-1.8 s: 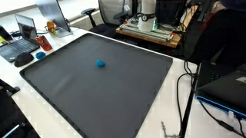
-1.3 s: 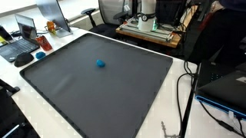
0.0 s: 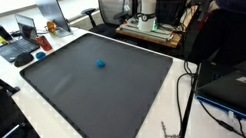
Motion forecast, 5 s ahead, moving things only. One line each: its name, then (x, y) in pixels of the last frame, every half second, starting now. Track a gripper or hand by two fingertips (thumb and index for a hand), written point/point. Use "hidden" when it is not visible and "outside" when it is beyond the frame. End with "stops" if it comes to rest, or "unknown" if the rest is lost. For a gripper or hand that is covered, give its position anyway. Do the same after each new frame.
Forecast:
wooden roller: hidden hidden (174, 1) (154, 8) (136, 13) (125, 15) (110, 16) (97, 21) (98, 23) (105, 27) (113, 34)
gripper: outside outside outside outside outside outside outside outside outside/(109, 2) (114, 1)/(123, 11) (125, 18)/(132, 27)

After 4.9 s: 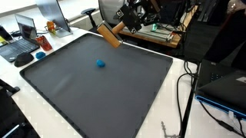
wooden roller: (112, 32) (115, 43) (111, 48) (99, 49) (89, 49) (90, 50) (89, 51) (91, 46) (100, 39) (98, 37) (92, 34)
operator's hand: outside (239, 9)/(233, 20) (216, 3)/(209, 10) outside outside outside outside outside outside outside outside
gripper: (124, 15)/(131, 25) (123, 30)/(131, 37) (109, 34)/(118, 38) (93, 33)/(99, 37) (81, 29)/(85, 33) (82, 31)/(85, 34) (80, 33)/(80, 37) (85, 30)/(84, 34) (94, 25)/(91, 29) (93, 22)/(89, 26) (86, 16)/(82, 19)

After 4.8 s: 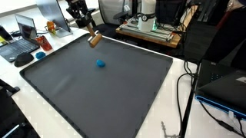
wooden roller: (94, 36) (90, 30) (94, 30) (98, 36) (103, 50) (102, 55) (100, 58) (99, 59) (100, 60) (99, 61) (97, 62)
operator's hand: outside outside outside outside outside outside outside (234, 1)/(227, 5) (229, 2)/(221, 8) (225, 3)/(216, 11) (223, 5)/(213, 13)
gripper: (88, 20)/(84, 24) (85, 10)/(82, 13) (91, 8)/(91, 10) (93, 14)/(94, 16) (99, 30)/(101, 34) (98, 36)/(100, 40) (96, 39)/(97, 43) (94, 40)/(95, 44) (94, 42)/(96, 46) (93, 42)/(94, 47) (92, 43)/(92, 47)

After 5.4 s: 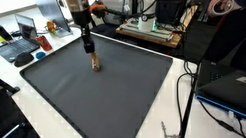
wooden roller: (95, 62) (90, 65) (88, 66) (87, 65) (86, 63) (88, 61) (92, 62) (95, 63) (96, 63) stops
operator's hand: (222, 7)/(211, 15) (221, 7)/(210, 14) (224, 1)/(214, 8) outside outside outside outside (227, 3)/(219, 9) (225, 5)/(215, 12) (223, 7)/(211, 15) (221, 9)/(209, 17)
gripper: (89, 44)/(89, 48) (85, 46)/(85, 51) (84, 48)/(84, 53) (80, 48)/(79, 53) (79, 45)/(78, 49) (83, 42)/(82, 46) (87, 45)/(87, 49) (90, 44)/(91, 49) stops

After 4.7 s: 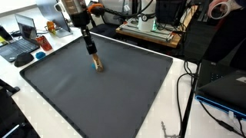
wooden roller: (98, 63) (98, 63) (99, 63) (100, 63) (101, 63) (103, 63) (103, 62) (100, 61) (97, 59) (97, 59) (99, 62)
operator's hand: (222, 8)/(210, 16) (221, 9)/(209, 17) (221, 10)/(209, 18) (220, 9)/(208, 17) (220, 8)/(208, 15) (220, 5)/(208, 12) (218, 1)/(210, 6) outside outside outside (226, 1)/(218, 7)
gripper: (91, 45)/(92, 49) (91, 45)/(92, 49) (92, 45)/(94, 50) (93, 46)/(94, 50) (94, 46)/(95, 50) (94, 45)/(96, 50) (94, 45)/(95, 49) (93, 45)/(94, 49) (89, 42)/(89, 46) (89, 41)/(89, 44) (91, 45)/(91, 50)

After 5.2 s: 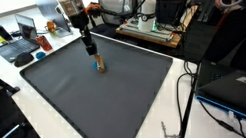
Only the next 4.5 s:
wooden roller: (100, 63) (99, 63) (98, 64) (98, 64) (96, 63) (94, 63) (91, 63) (84, 63) (68, 63) (65, 61)
operator's hand: (226, 1)/(218, 7) (220, 2)/(211, 9) (214, 3)/(204, 10) (208, 4)/(198, 12) (202, 2)/(193, 10) (200, 3)/(191, 10) (198, 4)/(189, 11) (197, 5)/(188, 12) outside outside
gripper: (92, 46)/(92, 50) (92, 46)/(91, 50) (91, 46)/(90, 51) (90, 46)/(89, 51) (89, 46)/(87, 51) (88, 46)/(85, 50) (87, 46)/(83, 50) (80, 45)/(77, 50) (66, 47)/(63, 51) (63, 42)/(60, 46)

